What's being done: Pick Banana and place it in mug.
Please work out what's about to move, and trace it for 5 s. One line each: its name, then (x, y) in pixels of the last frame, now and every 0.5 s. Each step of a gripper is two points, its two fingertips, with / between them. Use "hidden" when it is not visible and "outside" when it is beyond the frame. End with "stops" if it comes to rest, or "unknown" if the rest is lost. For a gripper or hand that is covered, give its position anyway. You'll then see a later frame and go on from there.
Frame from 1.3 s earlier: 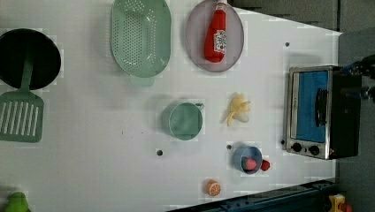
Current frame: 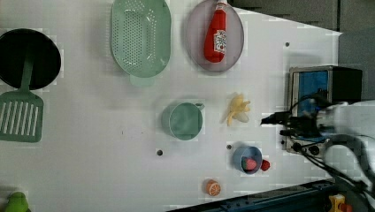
peeled yellow toy banana: (238, 110) (238, 110) (236, 112) (249, 110) (268, 106) (305, 102) (305, 108) (263, 117) (215, 119) (194, 121) (189, 121)
black robot gripper: (261, 121)/(280, 133) (244, 115)/(253, 121) (233, 117)/(237, 119) (245, 115)/(249, 118) (264, 111)/(267, 114) (300, 110)/(303, 113) (298, 118)/(301, 121) (256, 126)/(259, 129) (211, 125)/(215, 129) (191, 125)/(194, 129) (194, 115)/(207, 127)

